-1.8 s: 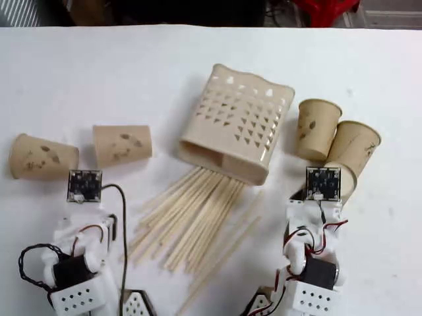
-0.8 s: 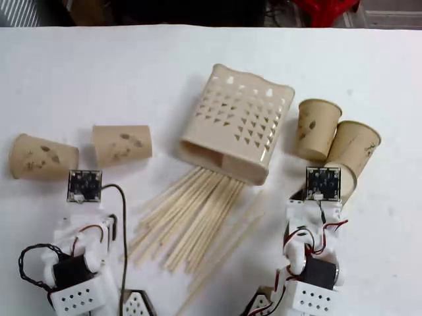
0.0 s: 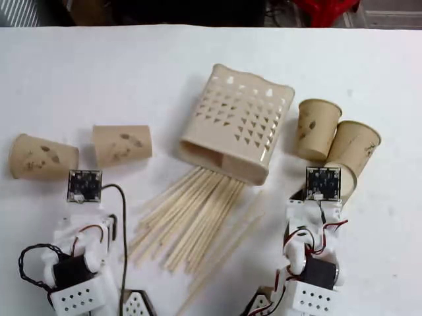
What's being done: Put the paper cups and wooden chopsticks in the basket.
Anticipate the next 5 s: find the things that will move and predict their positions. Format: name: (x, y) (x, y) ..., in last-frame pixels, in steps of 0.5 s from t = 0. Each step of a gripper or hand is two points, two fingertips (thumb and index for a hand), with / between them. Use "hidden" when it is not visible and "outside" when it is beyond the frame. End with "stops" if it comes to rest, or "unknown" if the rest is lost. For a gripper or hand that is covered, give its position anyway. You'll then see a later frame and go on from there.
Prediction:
right gripper: (305, 188)/(313, 188) (305, 188)/(313, 188) (305, 188)/(313, 188) (305, 188)/(313, 188) (292, 187)/(300, 186) (290, 172)/(299, 172) (292, 153)/(301, 154) (282, 111)/(316, 101) (269, 86)/(299, 79) (263, 85)/(289, 79) (267, 96)/(290, 84)
human hand: outside outside outside outside outside outside outside outside (313, 315)/(333, 307) (279, 296)/(310, 281) outside

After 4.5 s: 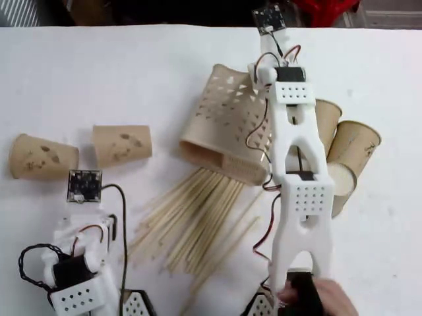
beige perforated plastic basket: (236, 124) (233, 132) (233, 132) (235, 130) (237, 129) (239, 133) (239, 133) (239, 133) (232, 132) (227, 132) (219, 134)
right gripper: (263, 85)/(289, 79) (267, 96)/(290, 84) (261, 103)/(284, 83) (263, 102)/(284, 82) (268, 100)/(287, 83) (283, 100)/(301, 90) (277, 116)/(297, 105) (246, 158)/(271, 145) (227, 177)/(253, 164) (219, 182)/(238, 164) (216, 186)/(228, 170)

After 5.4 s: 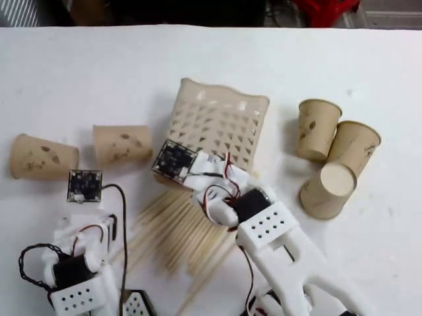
beige perforated plastic basket: (211, 136) (212, 140) (224, 140) (236, 140) (241, 140) (241, 140) (249, 152) (258, 167) (258, 167) (257, 170) (256, 176)
right gripper: (214, 190)/(222, 176) (214, 192)/(219, 181) (231, 174)/(244, 163) (249, 156)/(270, 145) (252, 125)/(278, 117) (245, 84)/(273, 82) (262, 100)/(285, 95) (280, 117)/(297, 109) (278, 112)/(296, 105) (279, 114)/(299, 106) (288, 126)/(305, 117)

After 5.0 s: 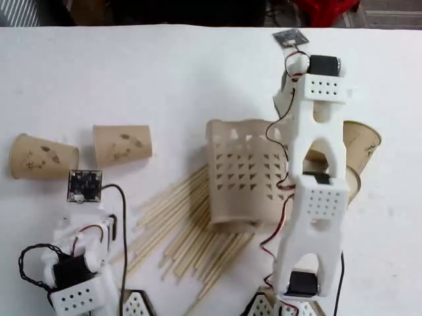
beige perforated plastic basket: (256, 176) (256, 182) (256, 182) (255, 182) (254, 181) (253, 181) (251, 182) (247, 187) (242, 193) (237, 198) (232, 203)
brown paper cup: (318, 129) (320, 130) (320, 130) (321, 130) (325, 131) (330, 133) stops
brown paper cup: (351, 151) (355, 152) (355, 152) (355, 152) (359, 154) (365, 157) stops
left gripper: (94, 214)/(88, 214) (94, 214)/(88, 214) (94, 214)/(88, 214) (94, 196)/(86, 194) (122, 147)/(94, 142) (189, 107)/(153, 99) (224, 110)/(191, 101) (222, 125)/(193, 115) (210, 132)/(190, 122) (199, 141)/(186, 132) (191, 150)/(179, 144)
right gripper: (288, 126)/(305, 117) (297, 139)/(317, 129) (312, 160)/(331, 152) (306, 197)/(322, 191) (303, 215)/(314, 211) (304, 219)/(313, 217) stops

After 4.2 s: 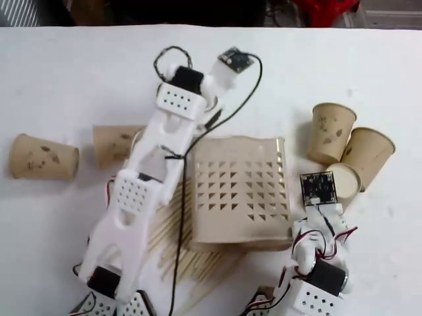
beige perforated plastic basket: (240, 195) (235, 200) (230, 204) (225, 209) (223, 209) (223, 209) (223, 209) (223, 209) (223, 209) (223, 208) (221, 205)
left gripper: (204, 135)/(189, 125) (196, 145)/(183, 137) (188, 154)/(177, 149) (173, 165)/(166, 162) (161, 152)/(146, 145) (193, 174)/(160, 152) (189, 176)/(160, 155) (185, 177)/(160, 159) (187, 180)/(164, 162) (186, 181)/(170, 166) (182, 181)/(173, 169)

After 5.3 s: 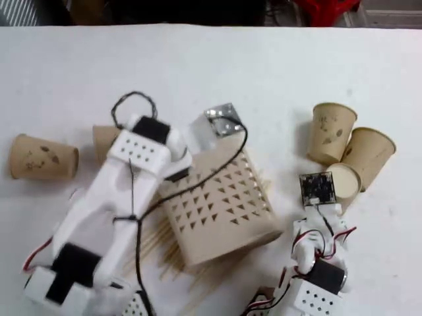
beige perforated plastic basket: (216, 201) (215, 203) (217, 212) (222, 228) (222, 230) (223, 241) (223, 249) (223, 249) (222, 242) (212, 205) (202, 166)
brown paper cup: (122, 145) (122, 150) (122, 154) (123, 155) (123, 155) (123, 155) (123, 155) (123, 155) (123, 155) (122, 154) (121, 147)
left gripper: (177, 181)/(171, 169) (166, 171)/(162, 162) (176, 180)/(173, 171) (205, 202)/(202, 189) (195, 169)/(189, 160) (208, 187)/(202, 176) (215, 199)/(210, 186) (209, 194)/(204, 182) (218, 200)/(212, 188) (205, 170)/(199, 160) (188, 130)/(176, 120)
right gripper: (303, 221)/(313, 219) (303, 221)/(313, 219) (303, 221)/(313, 219) (303, 221)/(313, 219) (303, 220)/(313, 218) (303, 213)/(313, 211) (303, 208)/(312, 205) stops

